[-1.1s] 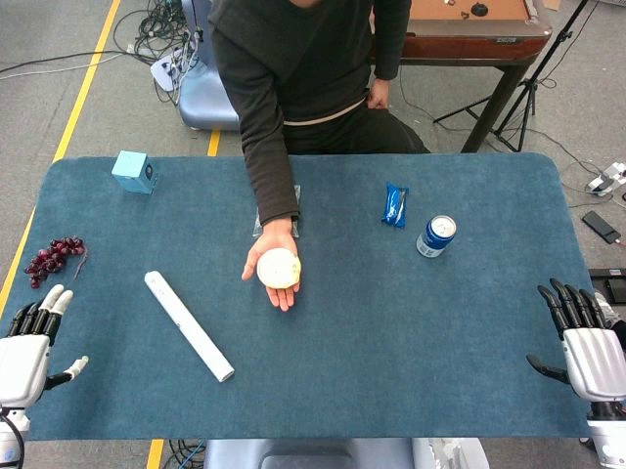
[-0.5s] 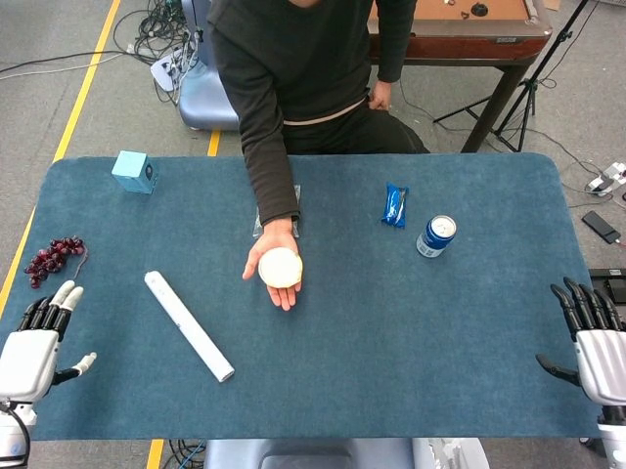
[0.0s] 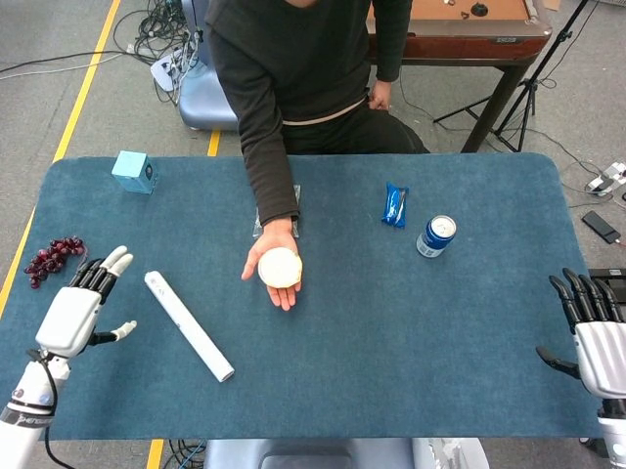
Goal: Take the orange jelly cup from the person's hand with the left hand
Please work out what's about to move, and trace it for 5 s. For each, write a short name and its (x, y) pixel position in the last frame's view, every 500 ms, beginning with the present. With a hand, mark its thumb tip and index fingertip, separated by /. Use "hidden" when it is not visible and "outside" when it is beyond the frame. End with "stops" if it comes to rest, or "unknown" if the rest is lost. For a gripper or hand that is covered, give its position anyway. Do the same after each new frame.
orange jelly cup: (280, 268) (281, 267) (281, 268) (282, 268) (282, 268) (281, 268) (267, 270) (236, 282) (224, 300) (227, 318) (225, 314)
left robot hand: (135, 323)/(131, 256) (196, 290)/(209, 226) (246, 289)/(278, 234) (266, 289)/(305, 239) (274, 291)/(311, 247) (274, 291)/(304, 257) (262, 292)/(287, 256) (233, 304)/(257, 267) (221, 321)/(247, 286) (222, 337)/(249, 305) (221, 333)/(259, 288)
right robot hand: (537, 348)/(550, 277) (536, 344)/(548, 272) (537, 345)/(548, 273) (540, 347)/(553, 276) (546, 351)/(561, 279) (549, 353)/(567, 281) (547, 352)/(564, 280) (545, 352)/(561, 281) (546, 353)/(562, 282) (548, 354)/(564, 282) (550, 354)/(567, 282)
human hand on the left: (243, 278)/(277, 305) (239, 277)/(277, 304) (238, 277)/(276, 305) (239, 277)/(276, 305) (240, 277)/(276, 305) (240, 276)/(275, 305) (240, 275)/(273, 304) (240, 275)/(273, 304) (240, 275)/(273, 303) (238, 277)/(274, 303) (260, 277)/(277, 302)

